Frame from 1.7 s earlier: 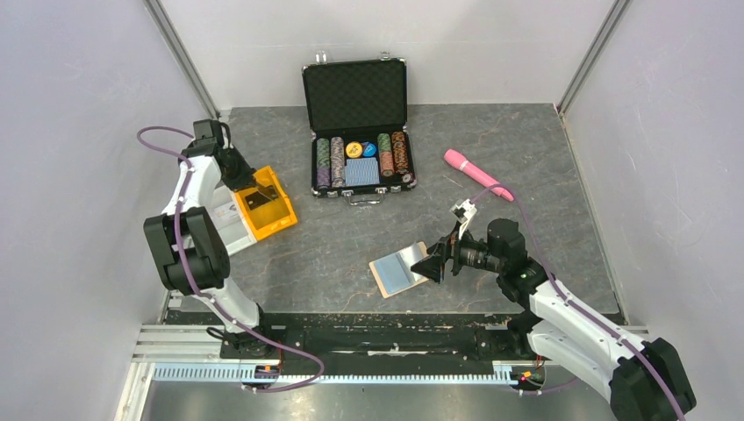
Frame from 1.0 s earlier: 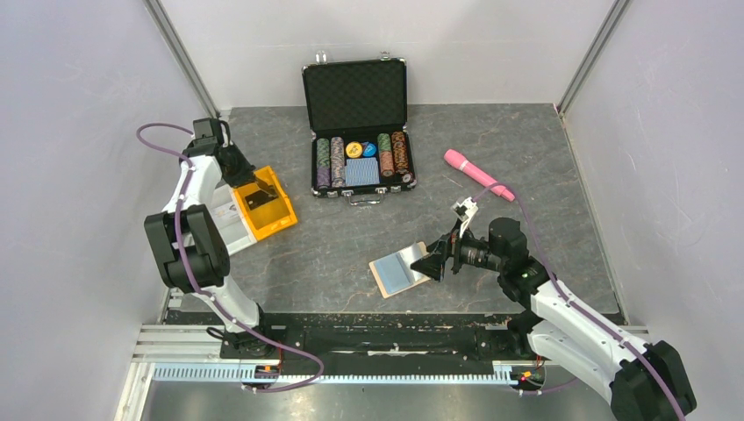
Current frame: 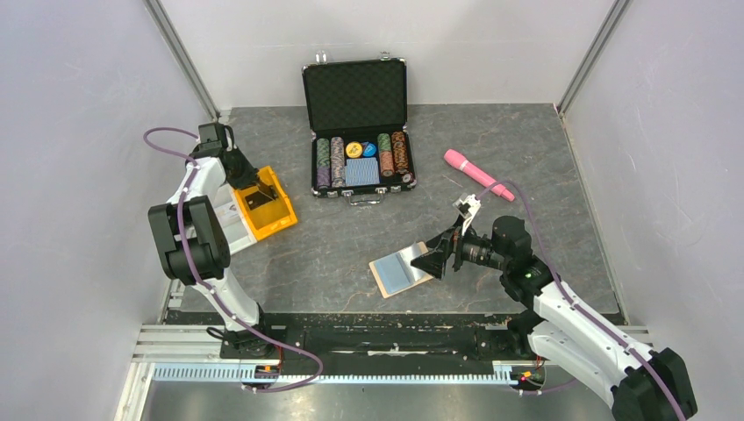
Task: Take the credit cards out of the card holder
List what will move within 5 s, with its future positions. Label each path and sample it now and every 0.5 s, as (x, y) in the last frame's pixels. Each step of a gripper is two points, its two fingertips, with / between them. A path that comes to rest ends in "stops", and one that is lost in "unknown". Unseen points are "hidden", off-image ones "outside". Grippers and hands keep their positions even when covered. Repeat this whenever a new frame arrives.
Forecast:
robot's left gripper: (257, 182)/(259, 181) (256, 184)/(260, 180) (251, 175)/(259, 168) (261, 179)/(271, 172) (329, 238)/(340, 234) (356, 273)/(366, 271) (360, 272)/(369, 271) (342, 259)/(352, 258) (337, 263)/(347, 262) stops
robot's right gripper: (411, 261)/(425, 244) (412, 262)/(425, 244) (413, 261)/(429, 244) (415, 259)/(434, 243) (414, 258)/(426, 249) (408, 270)/(415, 266) (395, 271)/(412, 260) (385, 277)/(406, 262) (386, 279)/(405, 265) (389, 277)/(403, 267) (390, 274)/(398, 269)

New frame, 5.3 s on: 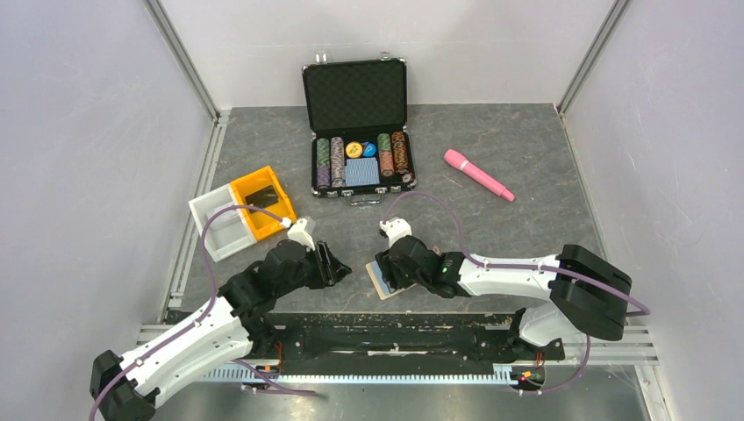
robot's left gripper: (339, 270)/(350, 269) (339, 270)/(349, 269) (339, 270)/(349, 269) (342, 273)/(353, 272) (348, 277)/(359, 275) (350, 269)/(361, 267) (338, 259)/(350, 257) (341, 266)/(352, 264) (354, 266)/(362, 264) (367, 272)/(371, 271) (379, 270)/(384, 270)
robot's right gripper: (384, 277)/(401, 267) (382, 279)/(401, 267) (384, 278)/(400, 269) (386, 276)/(395, 271) (389, 276)/(394, 273) (385, 277)/(389, 275) (383, 276)/(387, 275) (386, 278)/(389, 277) (388, 278)/(391, 277) (387, 279)/(390, 278) (387, 274)/(396, 270)

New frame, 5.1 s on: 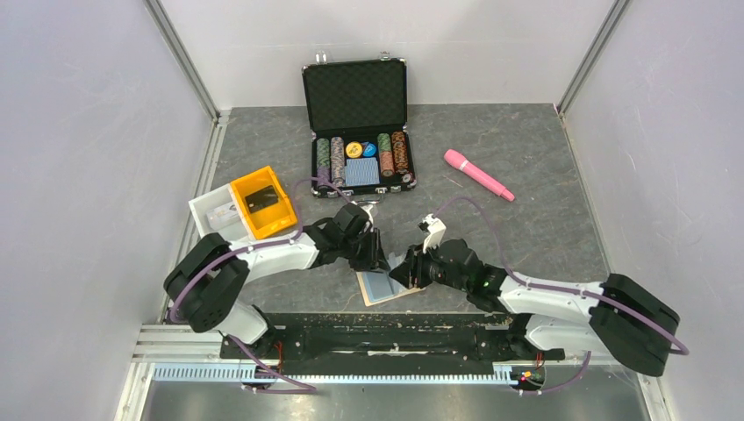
robot's left gripper: (384, 270)/(389, 269) (390, 261)/(396, 261) (374, 239)/(381, 238) (359, 262)/(366, 262) (338, 252)/(347, 251) (324, 251)/(333, 249) (319, 251)/(329, 250) (318, 252)/(328, 251) (318, 252)/(329, 251) (328, 259)/(339, 259) (343, 267)/(353, 267)
robot's right gripper: (390, 273)/(398, 269) (392, 276)/(399, 272) (391, 286)/(398, 283) (396, 281)/(405, 278) (377, 275)/(393, 268) (365, 281)/(385, 270) (367, 279)/(383, 270) (370, 278)/(381, 271) (375, 276)/(383, 272) (379, 274)/(385, 270) (388, 271)/(396, 268)

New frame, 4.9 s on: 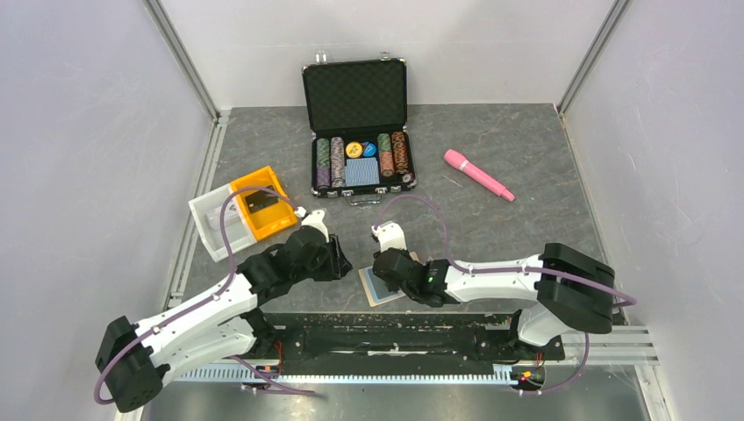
robot's left gripper: (340, 266)/(350, 265) (346, 266)/(356, 266) (344, 266)/(354, 265) (331, 253)/(341, 252) (321, 254)/(331, 253) (320, 255)/(331, 253) (324, 262)/(335, 261) (333, 270)/(344, 269) (328, 267)/(339, 266) (316, 260)/(327, 258) (315, 260)/(326, 259)
robot's right gripper: (384, 271)/(391, 268) (403, 268)/(411, 264) (398, 267)/(412, 261) (376, 277)/(397, 266) (372, 283)/(394, 270) (374, 282)/(392, 272) (374, 280)/(388, 272) (376, 281)/(387, 276) (371, 284)/(389, 275) stops

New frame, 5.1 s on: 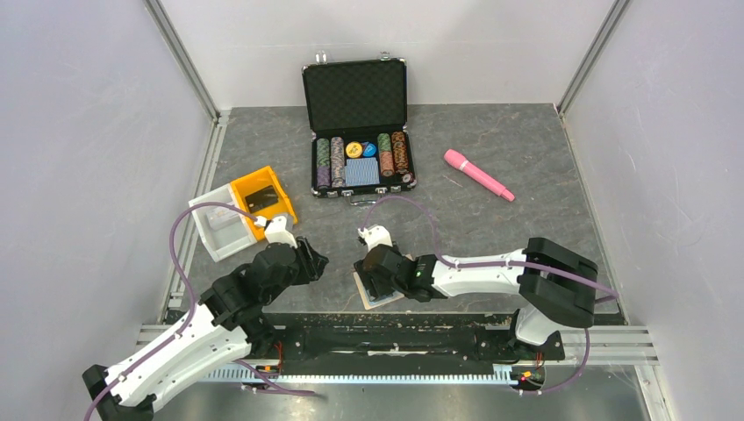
robot's left gripper: (315, 260)/(326, 258) (315, 261)/(326, 259) (322, 266)/(334, 265) (336, 275)/(347, 274) (345, 275)/(353, 275) (353, 280)/(359, 280) (364, 279)/(369, 278) (375, 277)/(381, 276) stops
robot's right gripper: (367, 285)/(387, 273) (368, 286)/(386, 275) (369, 285)/(385, 275) (368, 286)/(384, 278) (369, 286)/(384, 279) (367, 287)/(381, 280) (370, 284)/(388, 276) (381, 274)/(398, 266) (382, 273)/(397, 265) (386, 275)/(396, 269) (397, 276)/(404, 274)

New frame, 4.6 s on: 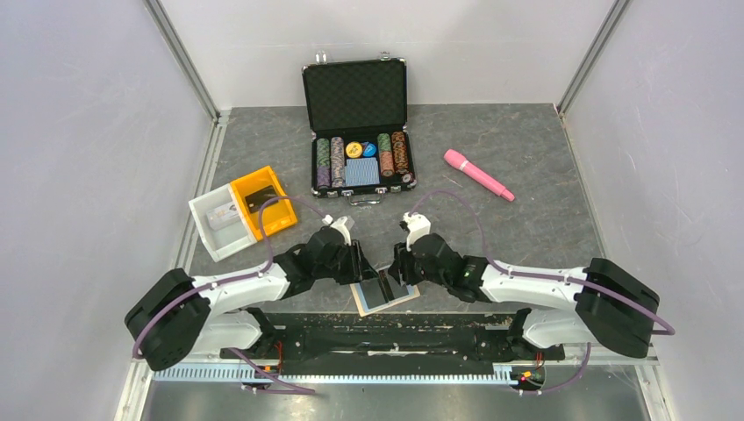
robot's left gripper: (371, 276)/(377, 275) (374, 277)/(381, 276) (381, 278)/(387, 277) (384, 281)/(390, 280) (383, 282)/(388, 280) (382, 282)/(389, 280) (382, 282)/(389, 280) (385, 283)/(385, 283) (382, 284)/(382, 284) (385, 282)/(385, 282) (388, 275)/(388, 275)
robot's right gripper: (389, 270)/(398, 266) (399, 278)/(406, 276) (402, 278)/(406, 277) (402, 278)/(406, 277) (403, 279)/(407, 278) (401, 279)/(405, 278) (398, 282)/(400, 281) (399, 282)/(401, 281) (402, 279)/(404, 278) (402, 268)/(409, 265) (405, 280)/(411, 275)

